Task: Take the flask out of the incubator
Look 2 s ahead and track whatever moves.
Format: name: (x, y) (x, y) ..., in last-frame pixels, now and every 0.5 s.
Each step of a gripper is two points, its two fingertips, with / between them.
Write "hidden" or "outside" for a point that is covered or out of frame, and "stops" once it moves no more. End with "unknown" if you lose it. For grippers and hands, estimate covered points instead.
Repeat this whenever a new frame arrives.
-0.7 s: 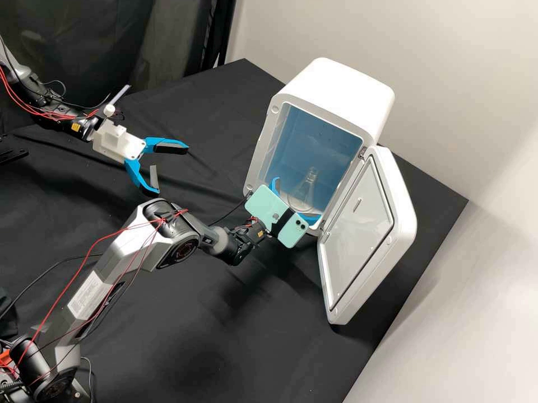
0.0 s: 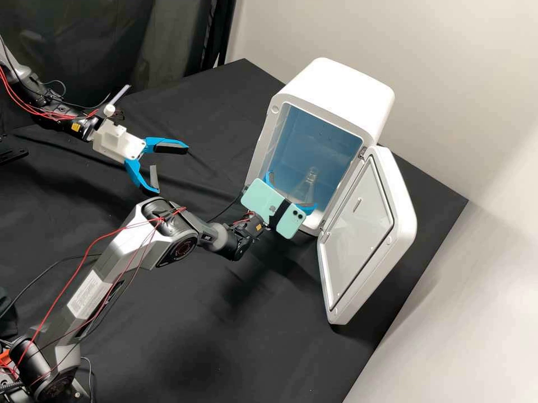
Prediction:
right gripper: (269, 171)/(318, 205) (278, 175)/(325, 207) (282, 174)/(327, 205) stops

